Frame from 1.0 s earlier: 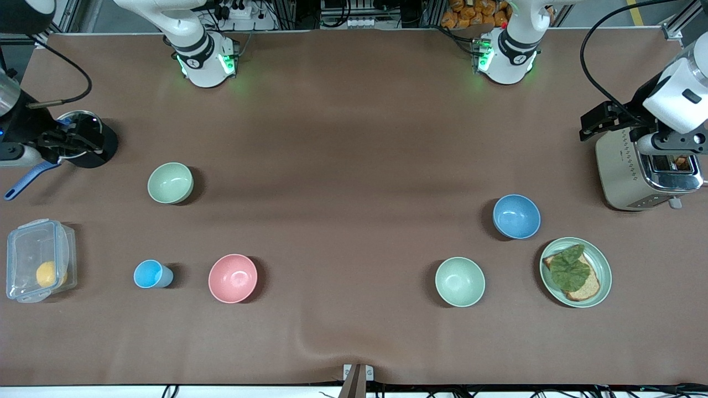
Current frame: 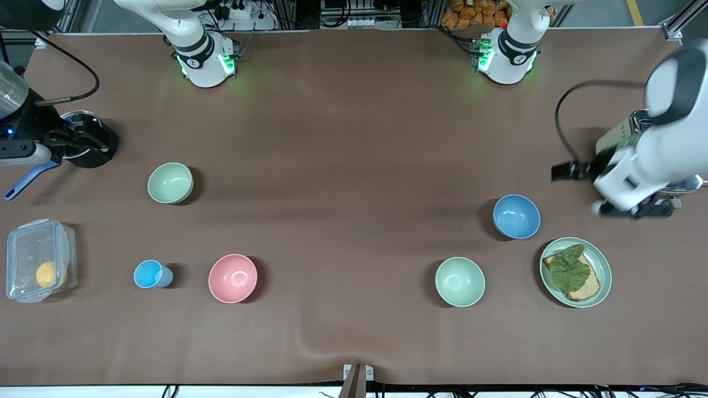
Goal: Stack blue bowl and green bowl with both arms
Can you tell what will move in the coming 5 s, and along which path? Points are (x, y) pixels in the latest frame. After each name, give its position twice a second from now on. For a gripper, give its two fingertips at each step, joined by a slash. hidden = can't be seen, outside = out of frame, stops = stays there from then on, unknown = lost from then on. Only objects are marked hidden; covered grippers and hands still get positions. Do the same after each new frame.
green bowl: (170, 184) (170, 184) (170, 184) (170, 184) (170, 184) (170, 184) (185, 188) (234, 184) (292, 176) (306, 173) (320, 169)
blue bowl: (517, 217) (517, 217) (517, 217) (517, 217) (515, 218) (516, 222) (524, 227) (509, 228) (469, 221) (435, 211) (401, 200)
robot's left gripper: (553, 180)/(591, 180) (530, 216)/(562, 215) (521, 217)/(550, 216) (519, 219)/(548, 219) (527, 220)/(539, 220) (533, 221)/(535, 221) (551, 228)/(553, 228) (535, 228)/(537, 228) (483, 220)/(485, 220) (427, 211)/(429, 210) (394, 194)/(396, 194)
robot's right gripper: (63, 159)/(109, 156) (66, 163)/(107, 159) (82, 178)/(116, 173) (109, 181)/(138, 177) (127, 188)/(152, 185) (142, 191)/(157, 189) (162, 190)/(163, 190) (216, 183)/(217, 183) (281, 169)/(282, 169) (308, 162)/(309, 162) (309, 161)/(315, 163)

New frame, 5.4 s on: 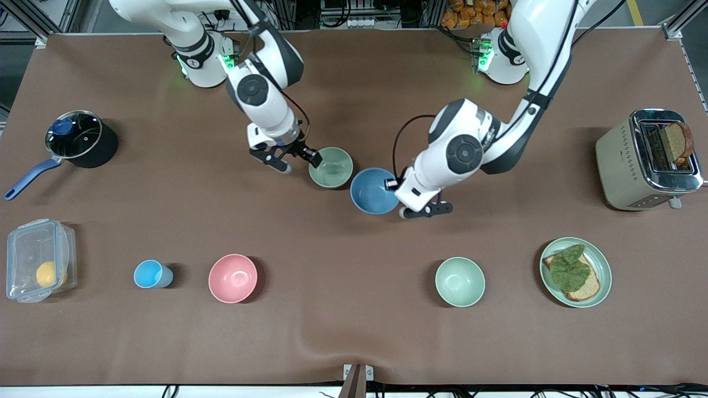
blue bowl: (375, 191) (352, 170) (337, 159) (334, 163) stops
robot's left gripper: (396, 189)/(398, 189) (372, 162)/(374, 161) (354, 154)/(355, 154) (348, 161)/(350, 161) (335, 167)/(356, 165) (392, 205)/(423, 196) (498, 221)/(531, 208) (556, 189)/(595, 179) (591, 149)/(636, 145) (591, 142)/(638, 141) (581, 136)/(628, 136)
robot's right gripper: (297, 156)/(316, 165) (281, 159)/(296, 180) (291, 169)/(297, 194) (300, 172)/(303, 197) (303, 172)/(305, 198) (297, 176)/(303, 200) (276, 177)/(286, 200) (204, 173)/(222, 194) (116, 169)/(144, 181) (62, 147)/(99, 153) (45, 144)/(86, 149)

